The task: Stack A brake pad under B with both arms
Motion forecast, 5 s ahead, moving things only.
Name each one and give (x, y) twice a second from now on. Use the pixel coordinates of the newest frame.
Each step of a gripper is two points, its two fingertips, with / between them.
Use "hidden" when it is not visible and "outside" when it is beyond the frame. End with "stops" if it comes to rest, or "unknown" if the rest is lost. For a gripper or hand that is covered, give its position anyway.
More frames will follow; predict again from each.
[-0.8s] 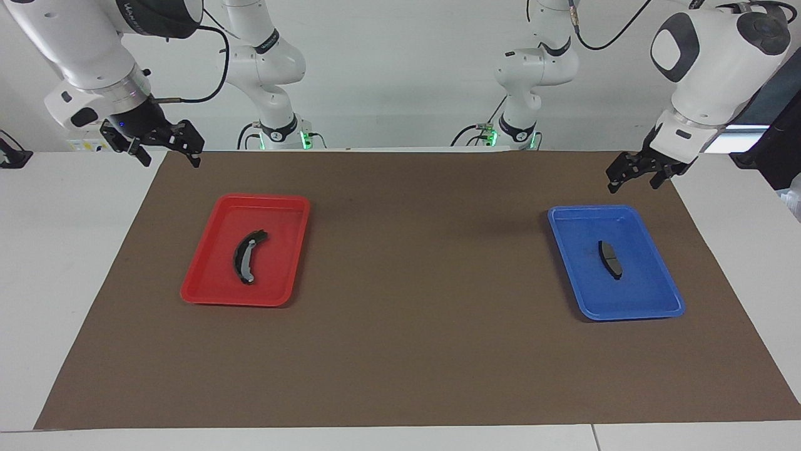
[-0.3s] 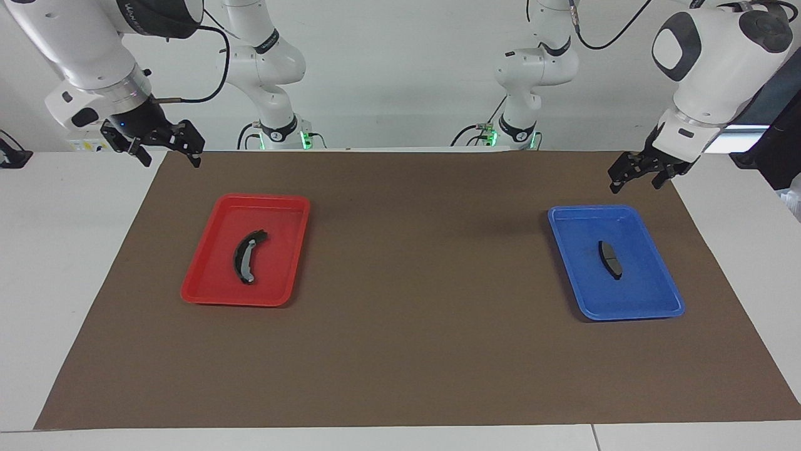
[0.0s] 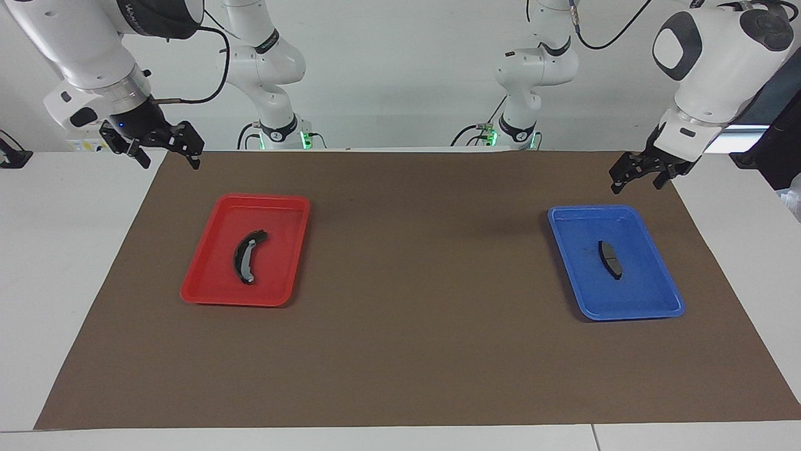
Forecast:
curved black and grey brake shoe: (249, 257) (249, 257) (249, 257) (249, 257) (249, 257) (248, 257) (257, 255) (280, 249) (289, 246) (285, 249) (281, 250)
small dark brake pad: (609, 259) (609, 259) (609, 259) (609, 259) (609, 259) (611, 259) (613, 257) (587, 255) (517, 258) (462, 261) (448, 262)
robot's left gripper: (618, 191)/(657, 186) (618, 191)/(657, 186) (623, 201)/(662, 197) (622, 231)/(658, 228) (605, 262)/(636, 260) (600, 263)/(622, 261) (606, 262)/(619, 261) (591, 253)/(605, 252) (505, 260)/(519, 258) (449, 262)/(463, 261) (436, 263)/(455, 262)
robot's right gripper: (149, 164)/(195, 165) (169, 204)/(213, 204) (212, 246)/(250, 244) (225, 254)/(260, 252) (229, 257)/(255, 255) (234, 258)/(249, 257) (241, 255)/(257, 253) (267, 245)/(284, 243) (283, 241)/(301, 240) (274, 244)/(291, 243) (272, 245)/(289, 244)

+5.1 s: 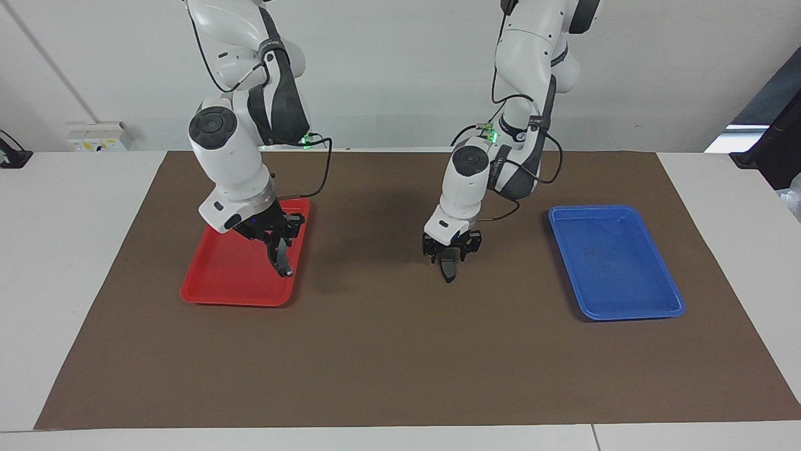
curved black and grey brake shoe: (280, 251) (311, 243) (369, 240) (441, 250) stops
robot's left gripper: (432, 262)/(458, 260) (448, 265)/(481, 261) (533, 254)/(568, 249) (601, 216)/(639, 213) (637, 191)/(675, 187) (630, 191)/(668, 187) stops
robot's right gripper: (271, 245)/(288, 244) (282, 243)/(300, 242) (363, 228)/(380, 227) (431, 250)/(447, 249) (430, 259)/(445, 258) (429, 256)/(443, 254) (429, 255)/(443, 253) (424, 254)/(446, 251) (413, 246)/(448, 242) (284, 218)/(326, 217) (184, 189)/(229, 188)

